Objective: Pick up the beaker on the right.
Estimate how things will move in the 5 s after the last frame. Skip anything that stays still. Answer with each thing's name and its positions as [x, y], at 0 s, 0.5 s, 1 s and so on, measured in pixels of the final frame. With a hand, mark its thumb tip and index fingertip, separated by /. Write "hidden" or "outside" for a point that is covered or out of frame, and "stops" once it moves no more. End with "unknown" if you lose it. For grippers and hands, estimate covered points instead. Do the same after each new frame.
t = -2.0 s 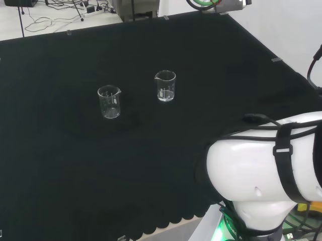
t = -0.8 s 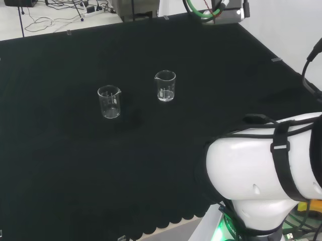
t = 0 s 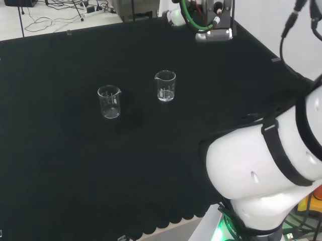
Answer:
black and white robot hand: [165, 15]/[174, 0] [165, 36]/[170, 16] [171, 42]/[177, 20] [175, 51]/[180, 28] [176, 63]/[178, 42] [177, 71]/[177, 50] [176, 78]/[173, 56] [174, 83]/[170, 61] [170, 87]/[168, 63] [168, 88]/[167, 65] [167, 89]/[166, 65]

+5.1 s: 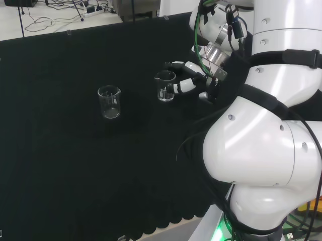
black and white robot hand: [167, 89]/[166, 65] [166, 89]/[166, 66] [165, 89]/[165, 66] [164, 90]/[164, 67] [161, 89]/[160, 67] [160, 90]/[159, 71] [158, 91]/[158, 73] [155, 91]/[155, 72] [155, 91]/[154, 72] [153, 90]/[153, 73] [152, 89]/[152, 74]

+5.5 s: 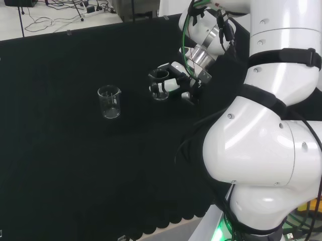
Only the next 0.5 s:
clear glass beaker: [159, 84] [161, 77]
black and white robot hand: [150, 88]/[151, 76] [150, 81]/[151, 67]

